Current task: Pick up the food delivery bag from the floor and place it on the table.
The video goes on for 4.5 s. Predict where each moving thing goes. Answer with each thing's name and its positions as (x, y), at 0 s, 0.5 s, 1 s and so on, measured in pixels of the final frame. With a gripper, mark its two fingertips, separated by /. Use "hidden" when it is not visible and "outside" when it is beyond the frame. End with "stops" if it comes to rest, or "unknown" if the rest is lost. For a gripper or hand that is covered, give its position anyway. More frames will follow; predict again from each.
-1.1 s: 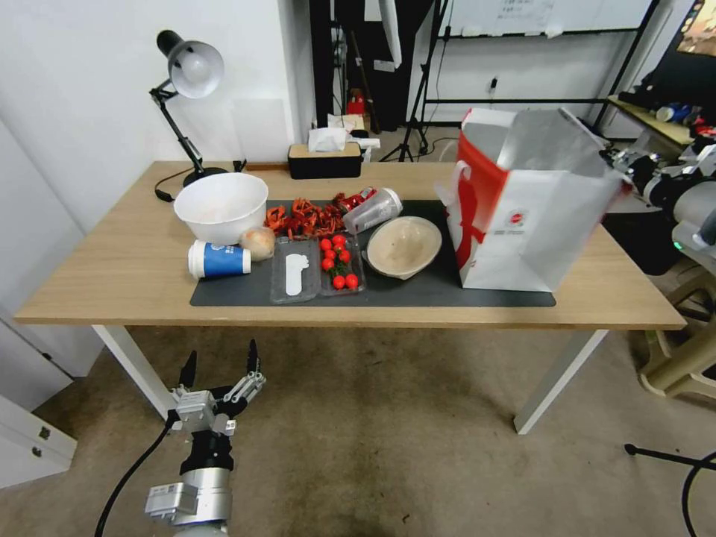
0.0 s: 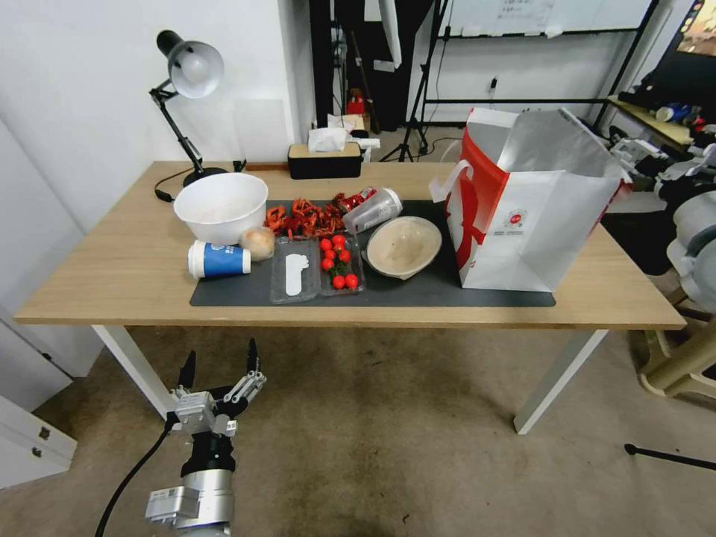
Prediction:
robot's right gripper: (665, 145)/(615, 126) (667, 105)/(598, 112) (629, 147)/(555, 157) (609, 237)/(535, 238) (540, 302)/(476, 303) (521, 312)/(460, 314) (514, 317)/(454, 319) (511, 325)/(451, 327) (507, 334)/(448, 336) (507, 334)/(448, 335)

